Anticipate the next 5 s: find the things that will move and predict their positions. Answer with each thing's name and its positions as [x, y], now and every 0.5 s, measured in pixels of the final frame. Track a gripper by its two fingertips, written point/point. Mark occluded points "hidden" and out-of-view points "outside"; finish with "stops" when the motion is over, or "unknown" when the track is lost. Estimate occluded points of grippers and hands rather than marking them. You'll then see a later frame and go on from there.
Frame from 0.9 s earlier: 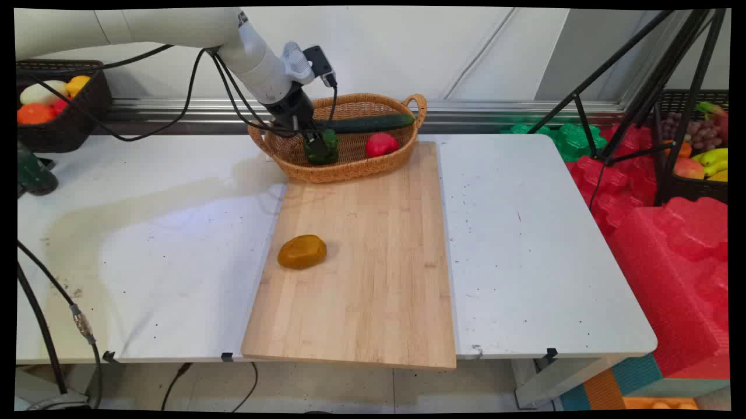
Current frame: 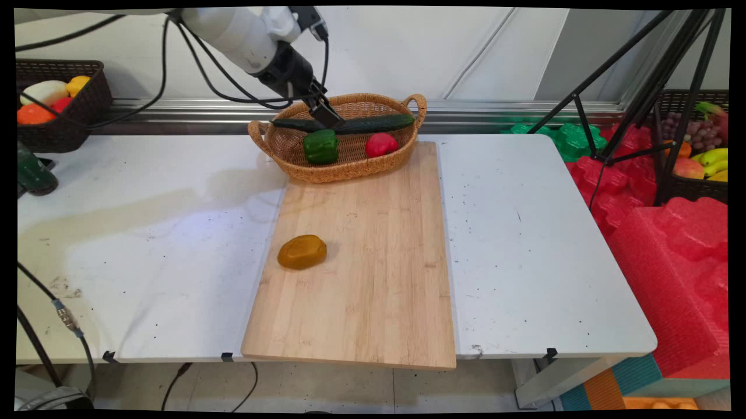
yellow-brown potato: [302, 251] [302, 251] [302, 251] [302, 251] [302, 251] [302, 251] [303, 253] [329, 189] [354, 123] [356, 92] [355, 81]
black robot gripper: [339, 125]/[329, 107] [317, 152]/[313, 122] [304, 187]/[296, 148] [299, 225]/[291, 181] [297, 260]/[293, 214] [300, 276]/[296, 232] [300, 269]/[297, 239] [326, 205]/[322, 176] [353, 139]/[346, 114] [359, 105]/[350, 85] [359, 92]/[351, 74]

